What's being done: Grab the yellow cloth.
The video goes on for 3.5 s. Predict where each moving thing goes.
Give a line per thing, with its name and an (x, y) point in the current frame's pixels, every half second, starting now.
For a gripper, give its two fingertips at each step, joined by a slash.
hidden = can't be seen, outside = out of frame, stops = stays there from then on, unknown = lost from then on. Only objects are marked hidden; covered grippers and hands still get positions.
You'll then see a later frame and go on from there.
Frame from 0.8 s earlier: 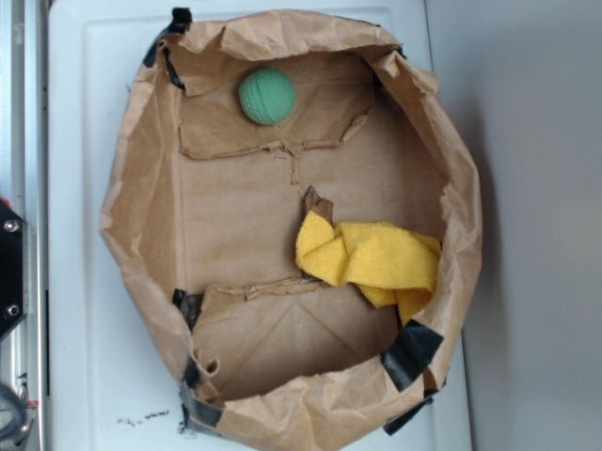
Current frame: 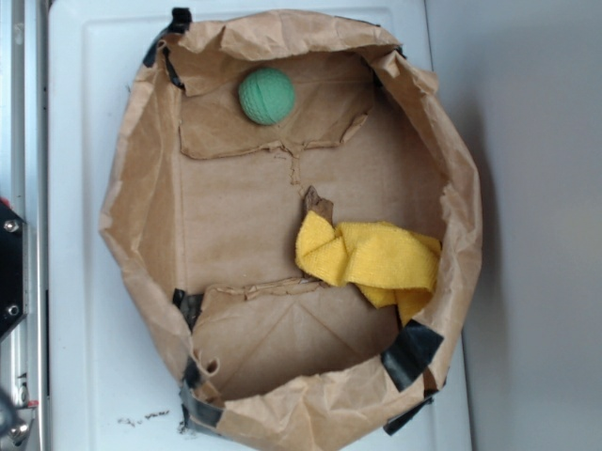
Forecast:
yellow cloth: (374, 261) (374, 261) (374, 261) (374, 261) (382, 268) (391, 274) (387, 271) (368, 257)
robot gripper: outside outside outside (270, 166)/(270, 296) (340, 191)/(340, 302) (383, 209)/(380, 295) (384, 227)/(381, 269) (349, 210)/(346, 230)

